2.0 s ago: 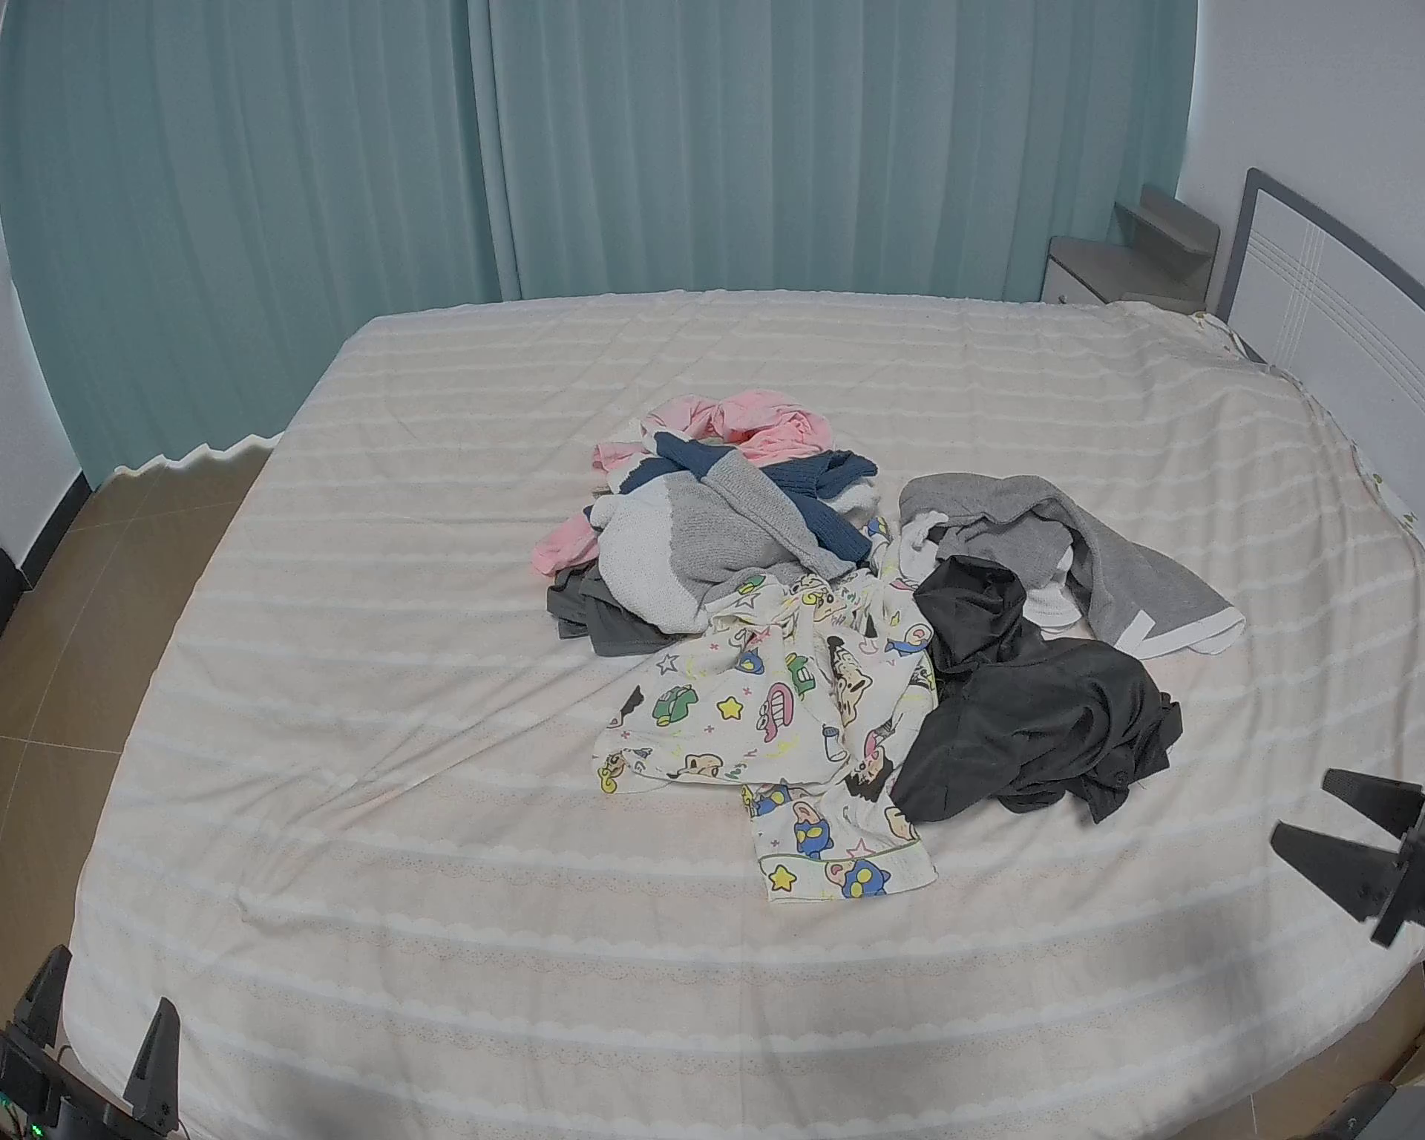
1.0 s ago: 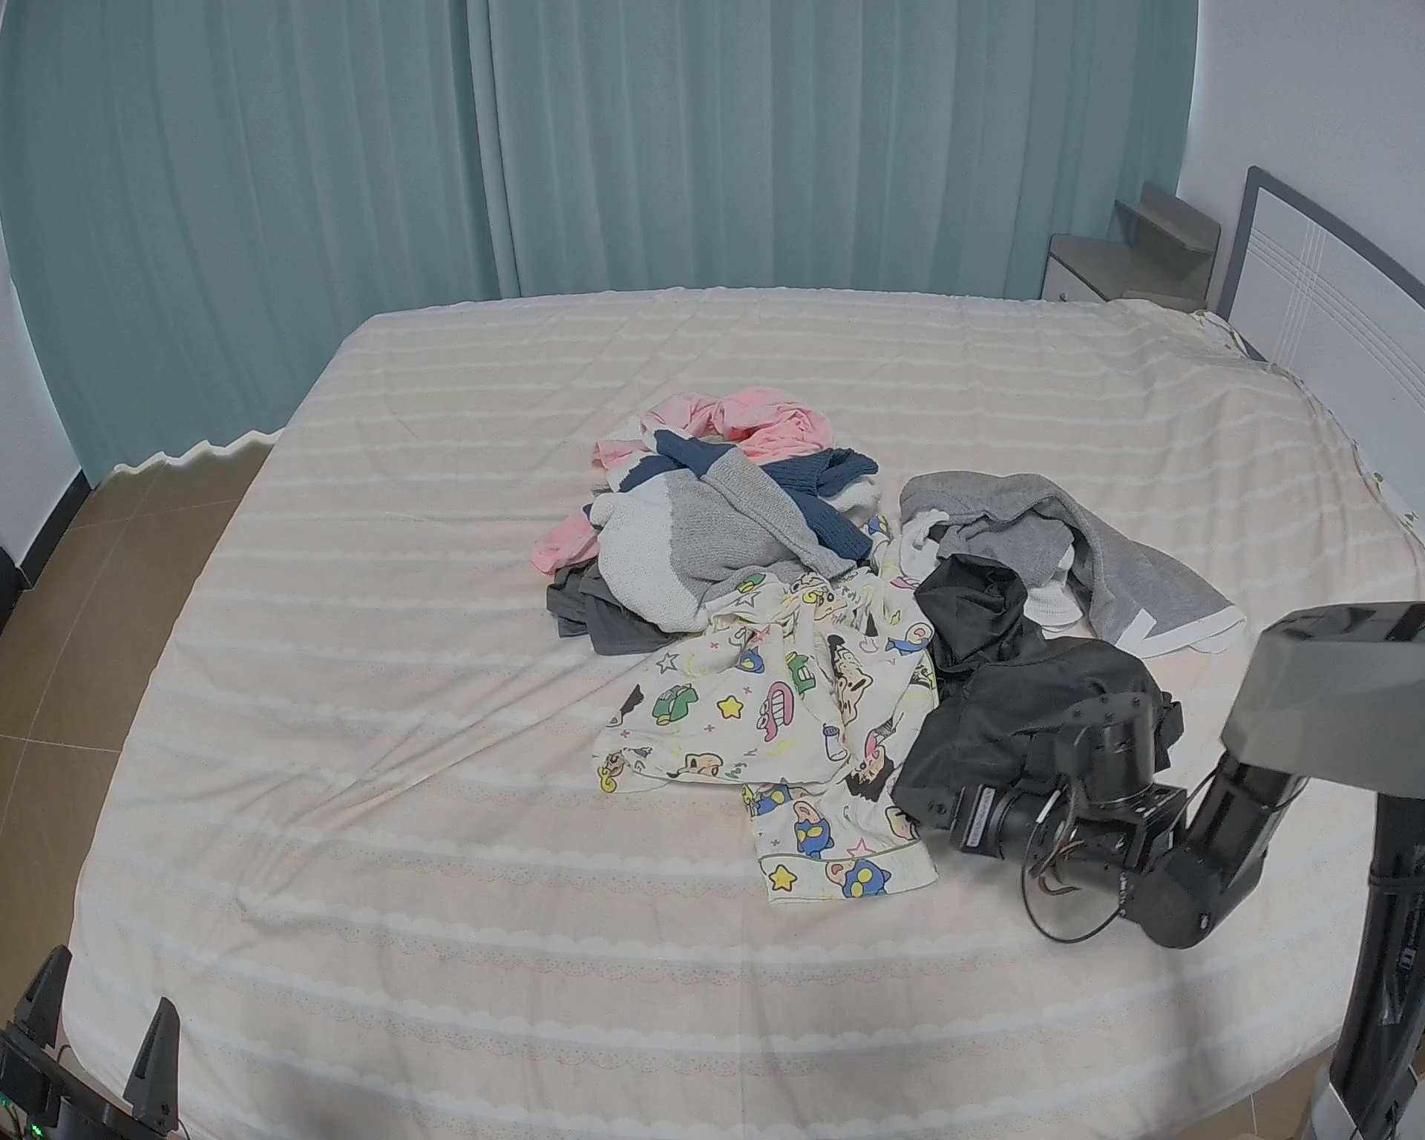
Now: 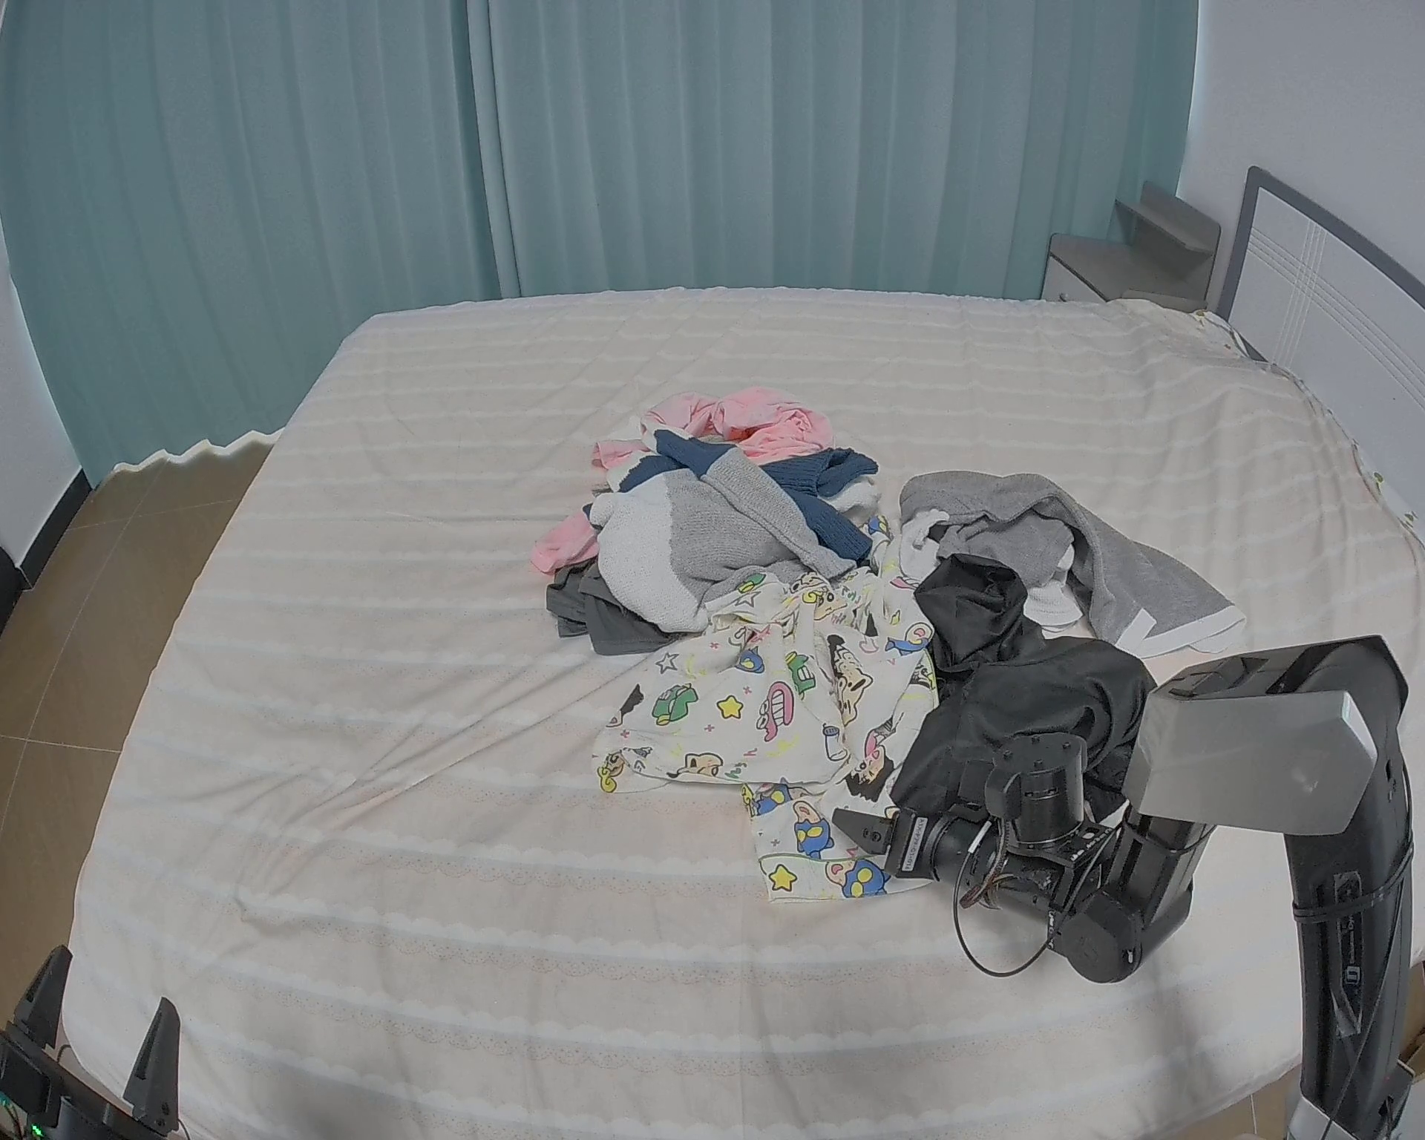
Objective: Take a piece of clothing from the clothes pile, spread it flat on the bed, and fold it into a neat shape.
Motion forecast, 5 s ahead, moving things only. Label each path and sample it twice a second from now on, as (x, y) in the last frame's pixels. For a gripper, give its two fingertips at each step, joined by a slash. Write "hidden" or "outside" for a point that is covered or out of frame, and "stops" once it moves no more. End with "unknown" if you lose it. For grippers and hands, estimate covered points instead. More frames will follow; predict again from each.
white cartoon-print pajama shirt: (788, 708) (788, 708) (795, 710) (822, 701) (880, 706) (962, 720) (1003, 732) stops
robot's left gripper: (66, 957)/(163, 1009) (65, 957)/(163, 1009) (65, 957)/(163, 1010) (68, 955)/(173, 1018) (80, 956)/(191, 1036) (6, 886)/(95, 978) (176, 858)/(260, 1028) (470, 831)/(559, 966) (660, 813)/(760, 911) (719, 874)/(813, 952) (735, 855)/(827, 923)
robot's right gripper: (838, 802)/(921, 810) (859, 813)/(866, 813) (903, 782)/(906, 782) (967, 719)/(970, 720) (1033, 674)/(1035, 674) (1211, 501)/(1208, 503) (1284, 449)/(1280, 451) (1293, 446)/(1289, 448) (1289, 456)/(1285, 458) (1287, 461)/(1283, 462) (1301, 447)/(1297, 448)

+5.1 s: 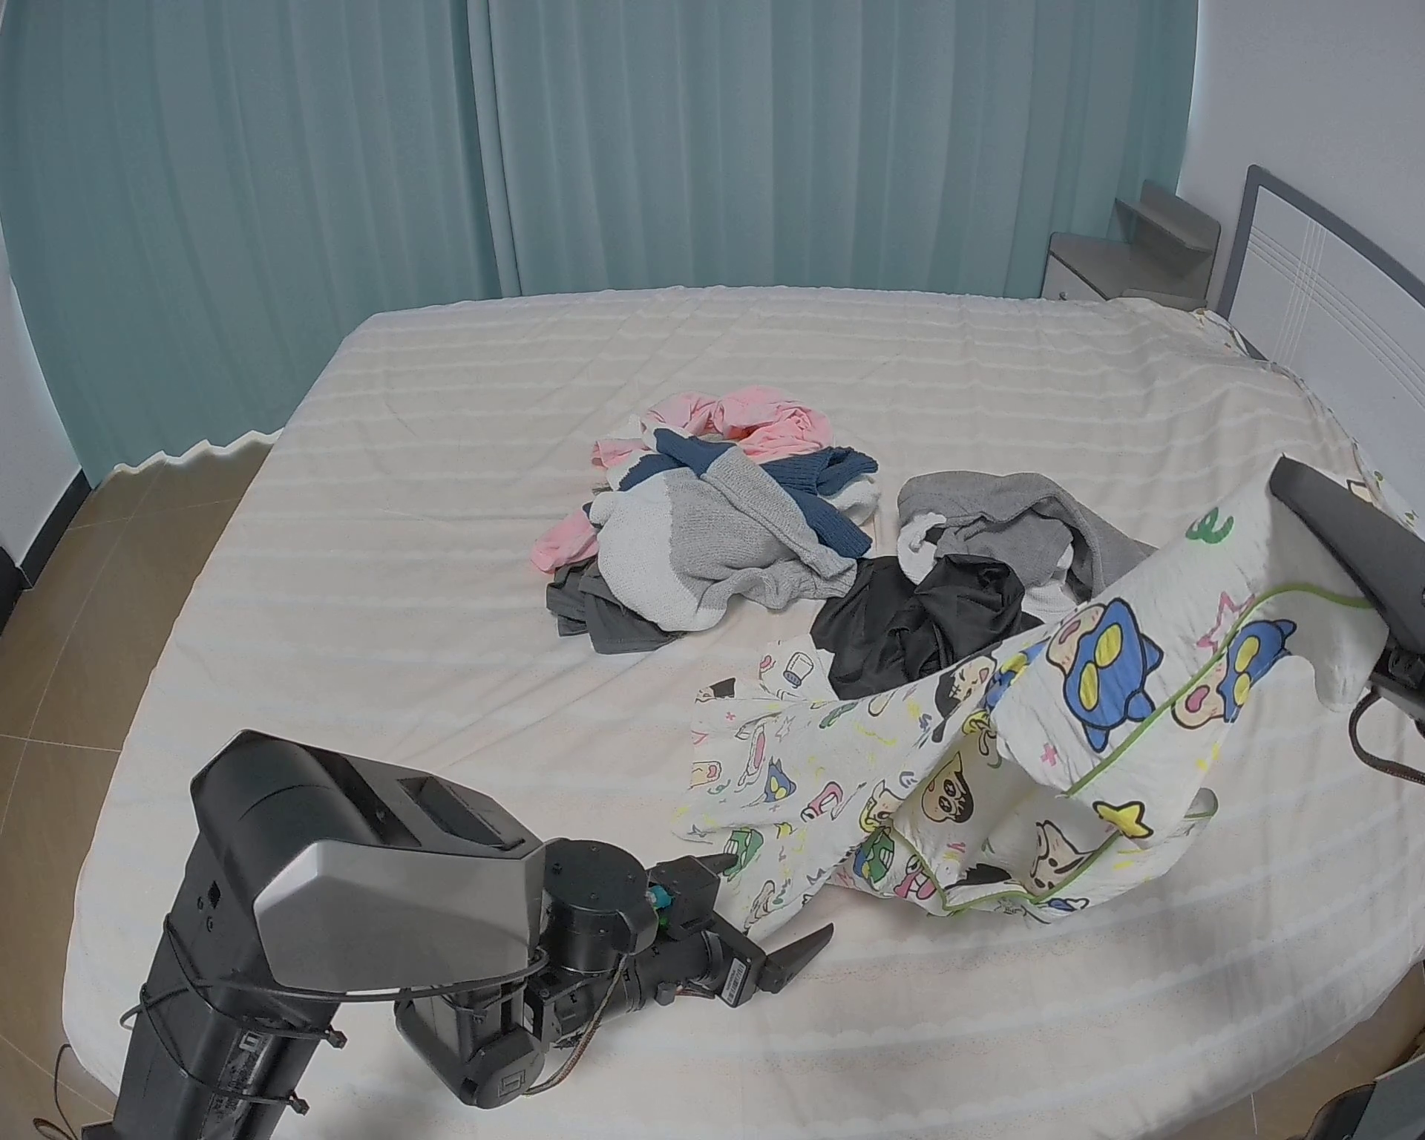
white cartoon-print pajama shirt: (1015, 733) (1020, 728) (986, 750) (899, 761) (806, 751) (773, 732) (739, 712) (737, 729) (735, 737) (735, 715) (730, 733)
robot's left gripper: (731, 853)/(823, 919) (764, 866)/(768, 868) (677, 743)/(682, 744) (429, 600)/(433, 600) (218, 467)/(222, 467) (102, 371)/(105, 369) (98, 373)/(101, 371) (92, 375)/(95, 373) stops
robot's right gripper: (1303, 445)/(1299, 447) (1307, 439)/(1302, 441) (1293, 459)/(1291, 461) (1387, 536)/(1384, 536) outside outside outside outside outside outside outside

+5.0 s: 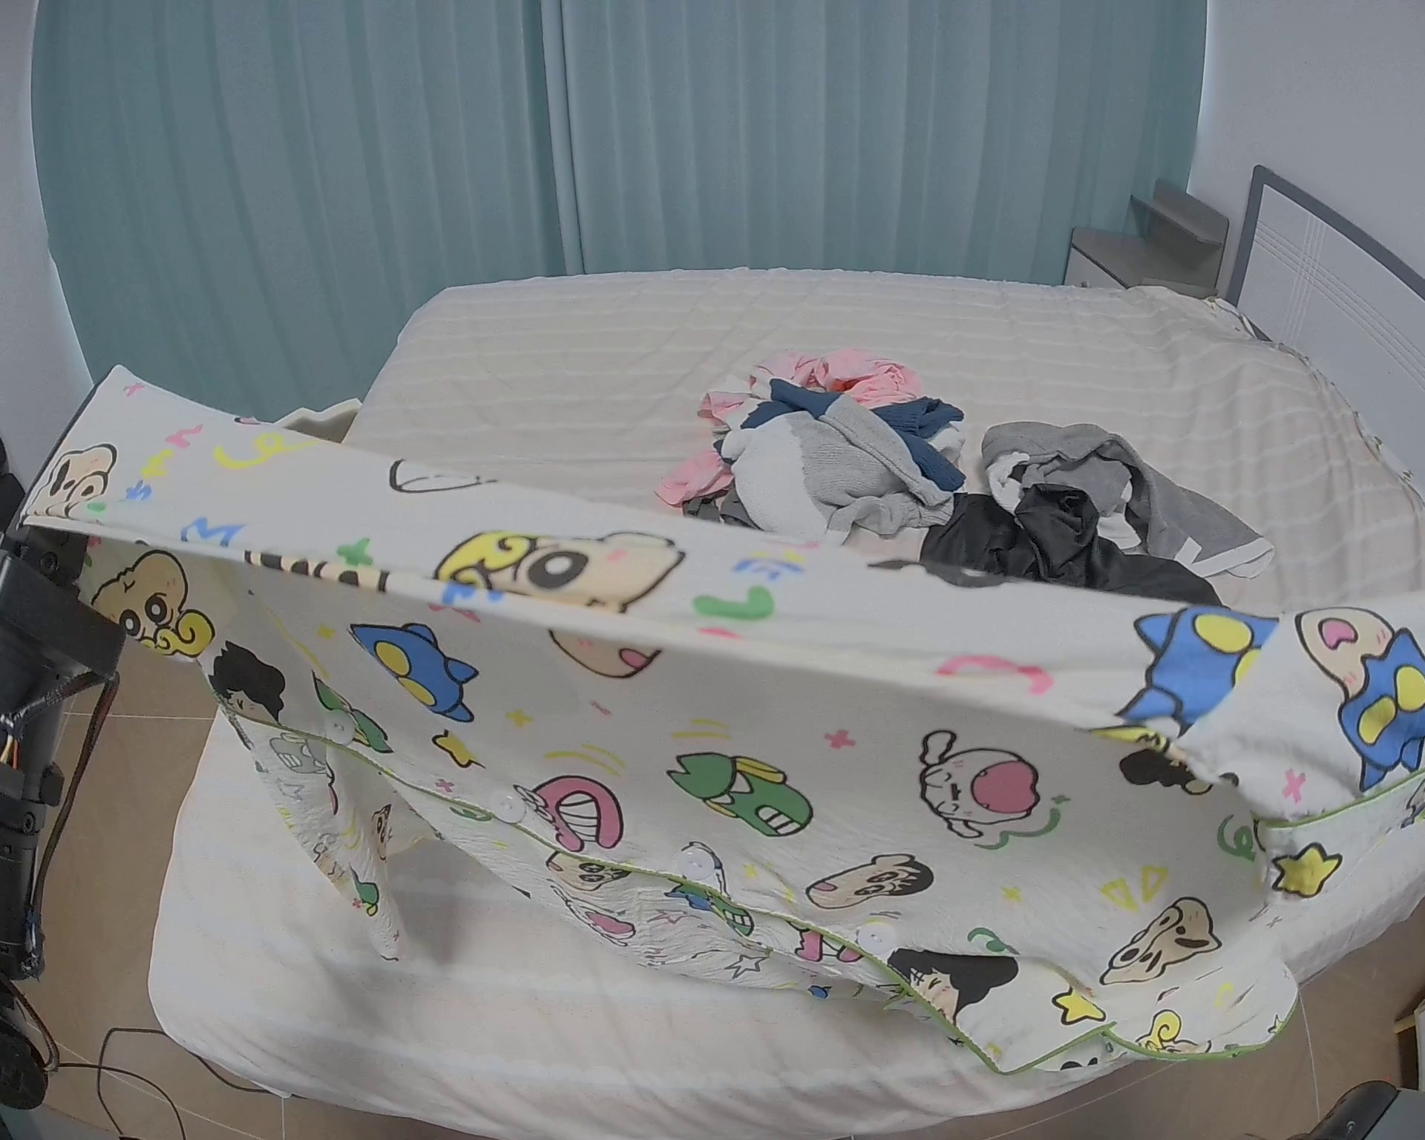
white cartoon-print pajama shirt: (730, 733) (729, 732) (725, 731) (724, 725) (717, 716) (515, 789) (361, 813) (376, 796) (406, 743) (492, 662) (577, 582)
robot's left gripper: (93, 383)/(96, 381) (92, 383)/(95, 381) (91, 384)/(95, 383) (93, 387)/(96, 385) (77, 374)/(80, 372) (91, 403)/(95, 401) (115, 418)/(119, 417) (148, 445)/(152, 444) (267, 312)/(272, 311) (366, 16)/(371, 8) outside
robot's right gripper: outside outside outside outside outside outside outside outside (1381, 696)/(1377, 695) (1143, 771)/(1141, 768) (687, 933)/(790, 844)

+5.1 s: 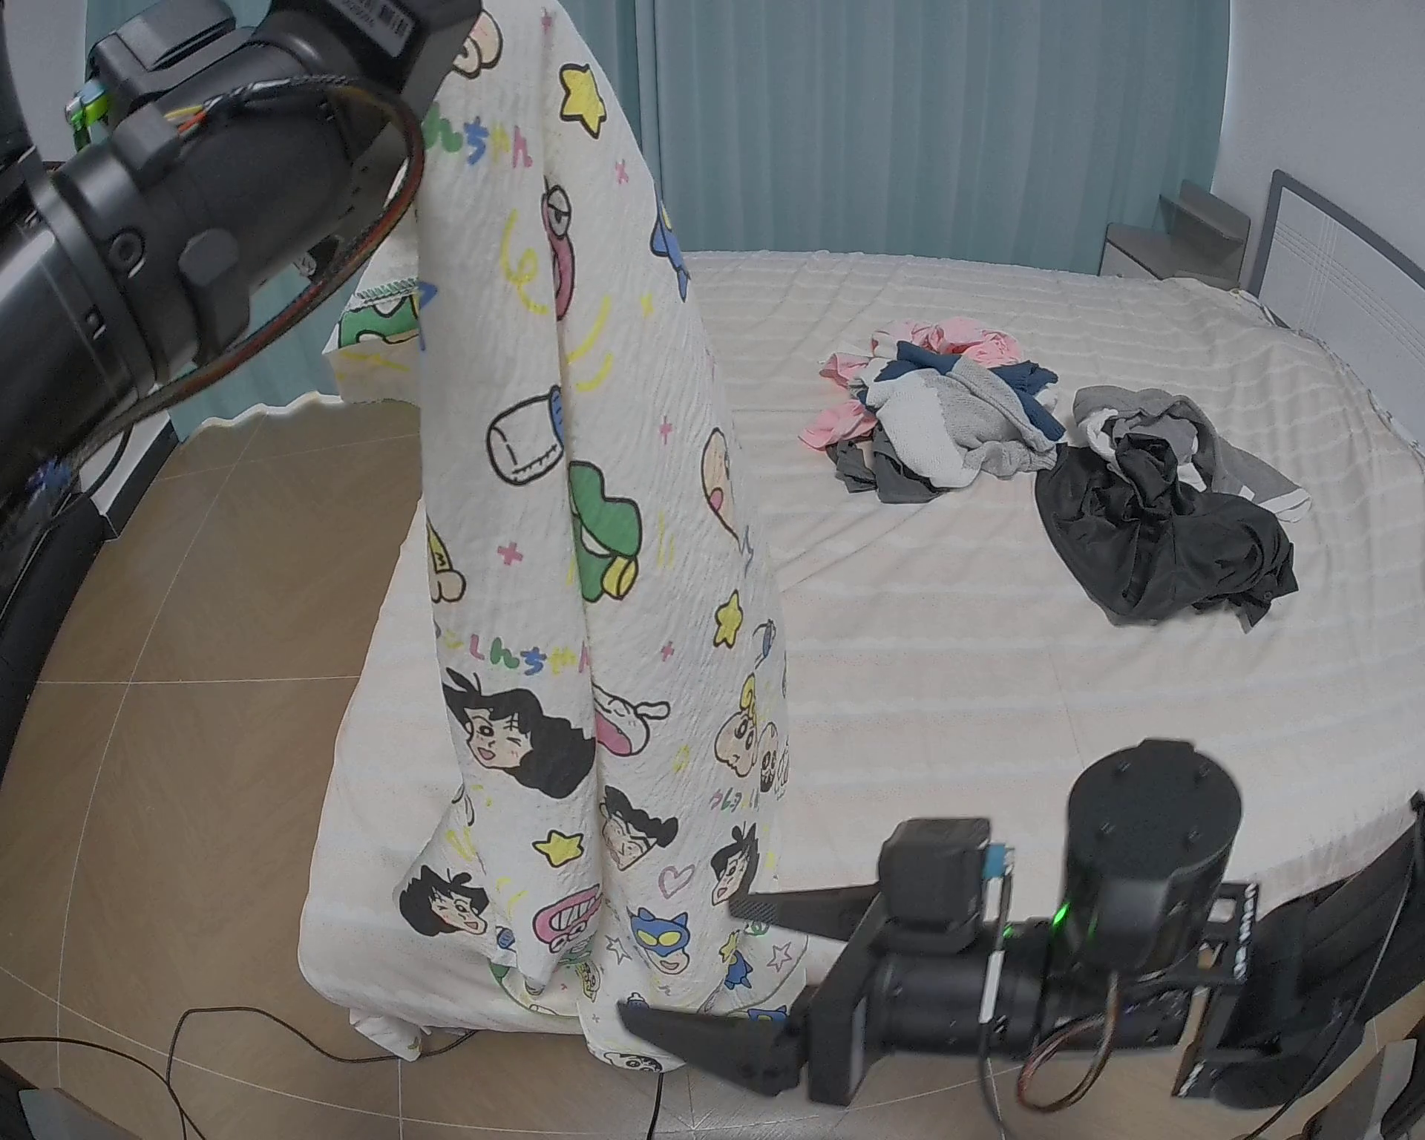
white cartoon-print pajama shirt: (595, 566) (591, 557) (601, 561) (596, 566) (579, 588) (541, 635) (652, 717) (690, 828) (693, 906) (705, 922) (724, 907)
robot's left gripper: outside outside (509, 13)/(514, 5) (497, 46)/(502, 38) (447, 88)/(452, 81) (270, 152)/(275, 145) (150, 307)/(153, 302) (76, 540)/(78, 538) (128, 764)/(130, 766) (220, 766)/(223, 768) (331, 665)/(336, 665)
robot's right gripper: (623, 992)/(734, 893) (417, 1036)/(552, 947) (431, 917)/(576, 867) (517, 815)/(623, 795) (637, 860)/(644, 858) (854, 813)/(859, 810) (1148, 782)/(1148, 778) (1228, 736)/(1226, 732) (1182, 738)/(1182, 736) (1108, 705)/(1110, 703) (1051, 631)/(1055, 631)

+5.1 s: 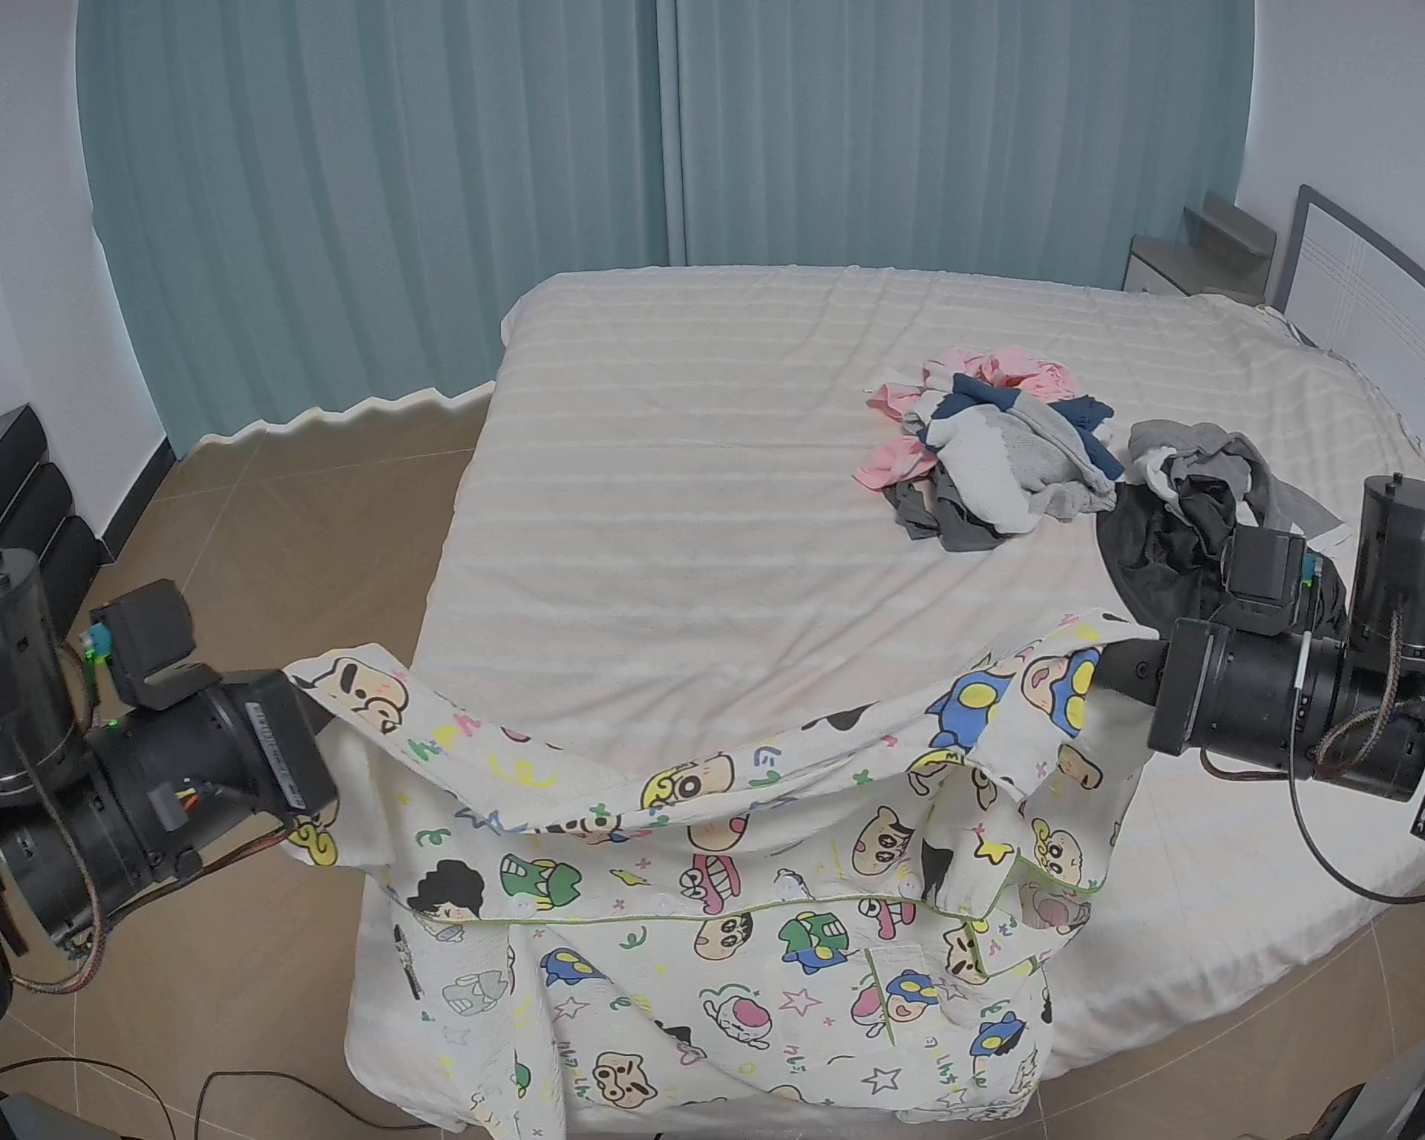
white cartoon-print pajama shirt: (728, 904) (762, 908) (770, 895) (777, 884) (779, 875) (779, 866) (779, 873) (778, 873) (777, 873) (751, 865) (718, 856)
robot's left gripper: (357, 656)/(361, 656) (446, 647)/(451, 646) (492, 633)/(497, 632) (520, 625)/(525, 624) (504, 615)/(508, 613) (488, 619)/(546, 591) (418, 598)/(498, 547) (388, 652)/(469, 604) (327, 715)/(388, 639) (317, 756)/(373, 682) (316, 771)/(373, 699)
robot's right gripper: (1040, 625)/(1044, 625) (1012, 642)/(1016, 642) (1010, 626)/(1014, 627) (1011, 624)/(1015, 625) (992, 623)/(996, 624) (979, 629)/(984, 631) (988, 557)/(1046, 611) (1013, 601)/(1073, 657) (990, 725)/(1062, 772) (984, 748)/(1058, 792) (973, 788)/(1050, 824)

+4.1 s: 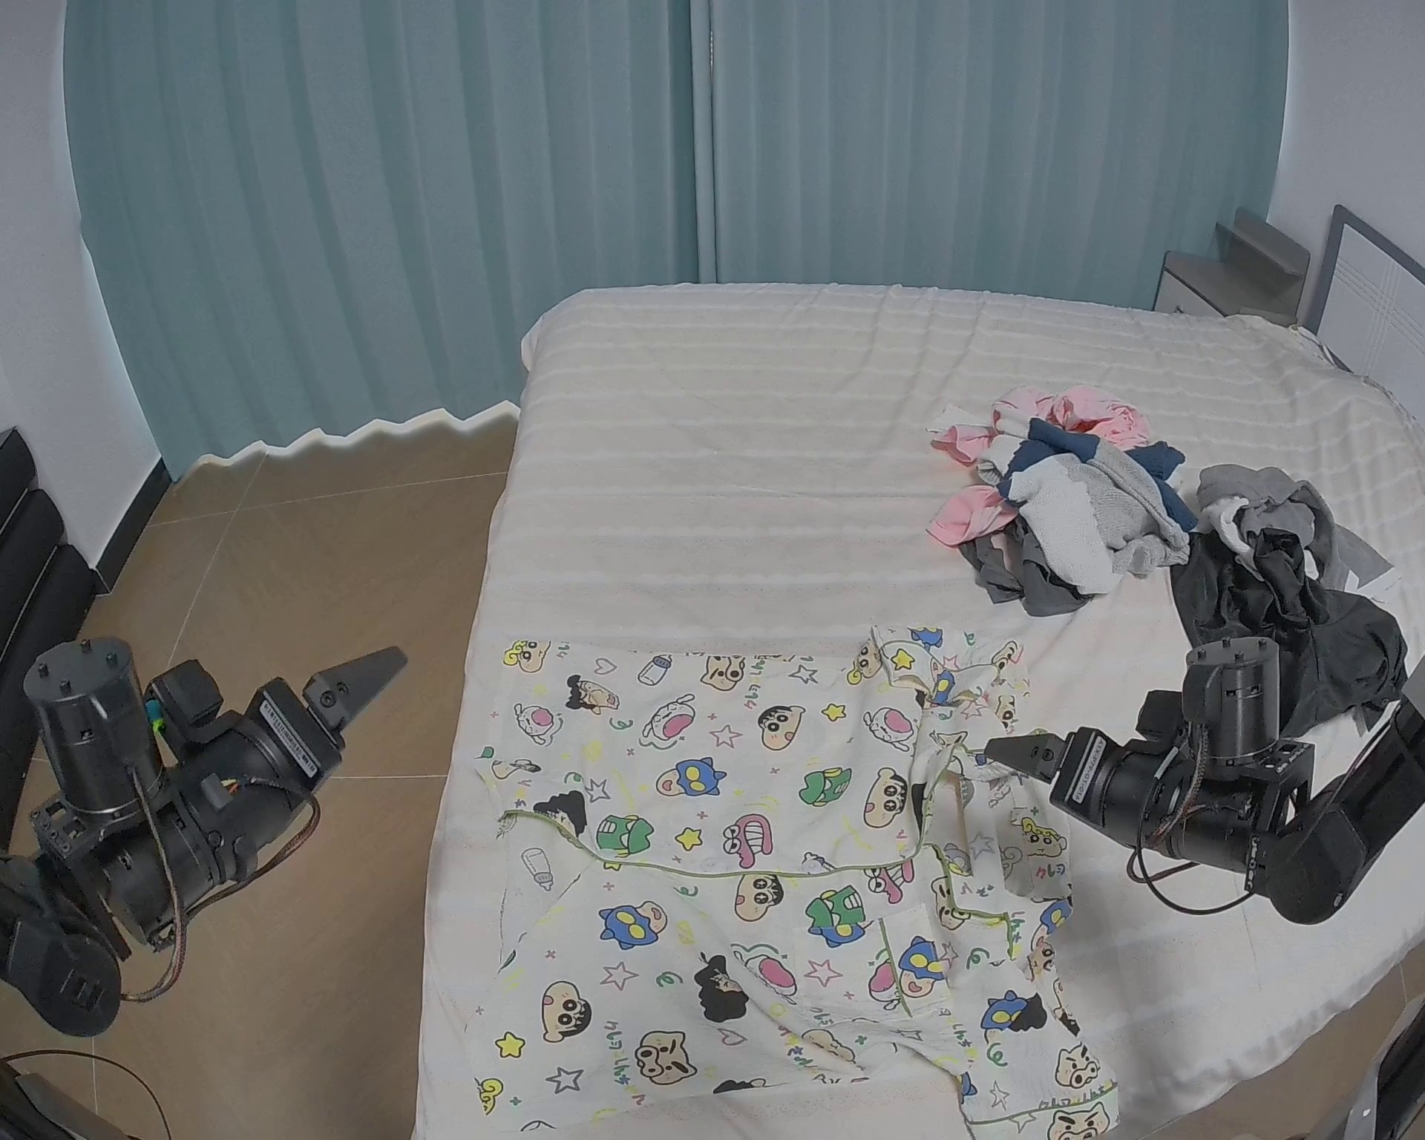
white cartoon-print pajama shirt: (777, 873) (744, 863) (712, 854) (695, 823) (699, 803) stops
robot's left gripper: (326, 731)/(384, 655) (317, 760)/(373, 686) (316, 773)/(373, 701) (325, 800)/(387, 734) (351, 944)/(442, 925) (363, 992)/(453, 982) (387, 970)/(472, 954) (399, 982)/(483, 968) (439, 981)/(448, 980) (437, 976)/(441, 975) (436, 970)/(440, 969)
robot's right gripper: (989, 737)/(1061, 782) (985, 750)/(1058, 793) (968, 801)/(1047, 834) (960, 830)/(1041, 857) (954, 900)/(1039, 902) (945, 908)/(1030, 904) (944, 914)/(1028, 909) (941, 916)/(1026, 911) (920, 946)/(1007, 934) (912, 988)/(996, 964) (957, 990)/(961, 989)

